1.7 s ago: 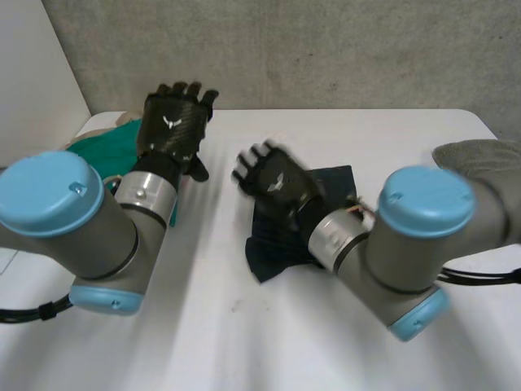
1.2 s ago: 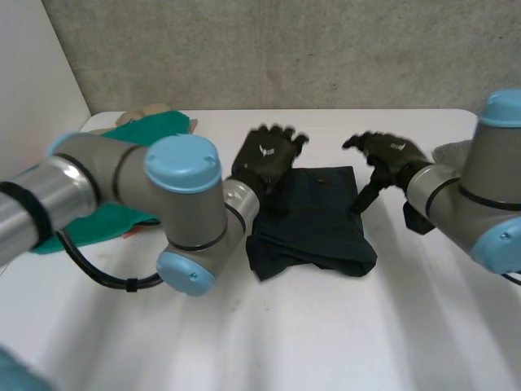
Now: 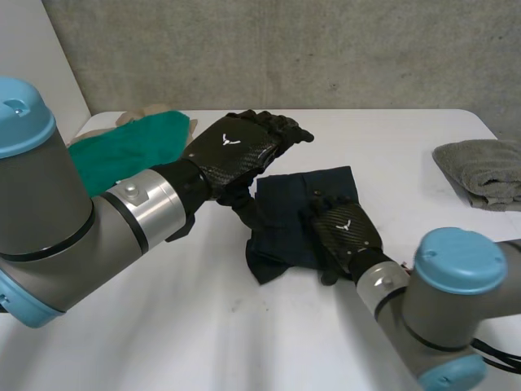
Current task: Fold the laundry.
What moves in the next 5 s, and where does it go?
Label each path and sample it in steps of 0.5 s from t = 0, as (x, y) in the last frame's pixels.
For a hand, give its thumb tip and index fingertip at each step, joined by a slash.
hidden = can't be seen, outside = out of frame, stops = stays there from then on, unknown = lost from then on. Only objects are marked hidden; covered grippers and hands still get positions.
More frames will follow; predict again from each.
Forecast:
dark navy garment: (306, 222) (321, 189) (358, 156) (482, 119) (491, 158) stops
green towel: (104, 186) (104, 186) (104, 186) (104, 186) (104, 186) (104, 186) (104, 186) (104, 186) (105, 185) (105, 182) (161, 189)
left robot hand: (260, 227)/(312, 138) (256, 221)/(305, 133) (252, 217)/(300, 129) (251, 217)/(300, 129) (251, 218)/(300, 130) (235, 200)/(278, 111) (169, 132)/(188, 43) (150, 142)/(166, 80) (139, 152)/(153, 109) (140, 160)/(152, 124) (230, 178)/(245, 141)
right robot hand: (326, 280)/(304, 213) (339, 218)/(325, 170) (377, 161)/(369, 128) (514, 129)/(505, 95) outside outside outside outside (429, 215)/(413, 141) (427, 219)/(410, 146) (431, 219)/(416, 146)

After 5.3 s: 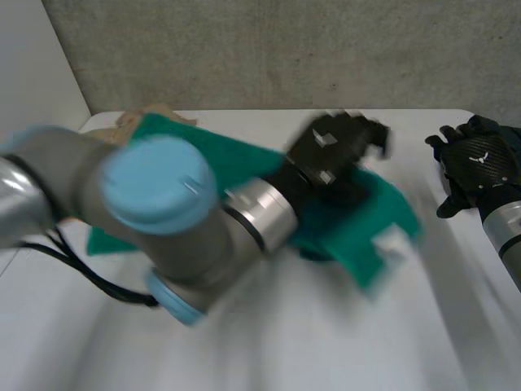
green towel: (243, 202) (288, 266) (288, 266) (288, 266) (288, 266) (288, 266) (288, 266) (289, 262) (292, 254) (294, 253) (297, 253)
left robot hand: (363, 197)/(384, 152) (214, 205)/(236, 126) (142, 246)/(168, 199) (166, 244)/(190, 206) (180, 243)/(202, 205) (163, 247)/(185, 211) (146, 250)/(168, 218) (131, 236)/(150, 206) (126, 198)/(139, 171) (138, 171)/(148, 149) (150, 144)/(157, 126)
right robot hand: (440, 214)/(427, 140) (443, 247)/(422, 174) (424, 314)/(388, 242) (414, 329)/(380, 255) (411, 330)/(380, 253) (410, 329)/(380, 253) (410, 328)/(380, 252) (412, 330)/(380, 254) (410, 333)/(378, 261) (383, 322)/(360, 271) (355, 312)/(342, 281)

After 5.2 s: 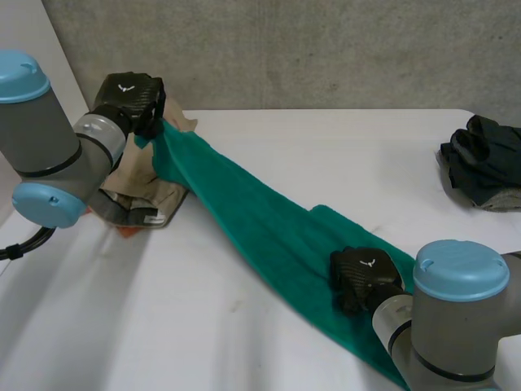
green towel: (298, 253) (286, 223) (282, 214) (302, 202) (337, 184) (318, 160) (303, 142) (299, 184) (309, 233) (316, 68) (298, 170)
left robot hand: (155, 134)/(161, 117) (160, 188)/(168, 169) (159, 218)/(168, 199) (140, 203)/(146, 185) (112, 182)/(116, 165) (105, 92)/(109, 77) (123, 111)/(128, 96) (138, 183)/(145, 166) (148, 211)/(158, 192) outside (147, 248)/(160, 222)
right robot hand: (344, 308)/(335, 285) (403, 210)/(390, 186) (409, 227)/(395, 185) (429, 224)/(418, 184) (482, 152)/(472, 134) (511, 91)/(502, 74) (483, 106)/(476, 91) (463, 177)/(456, 163) (463, 222)/(456, 206) outside (484, 213)/(474, 200)

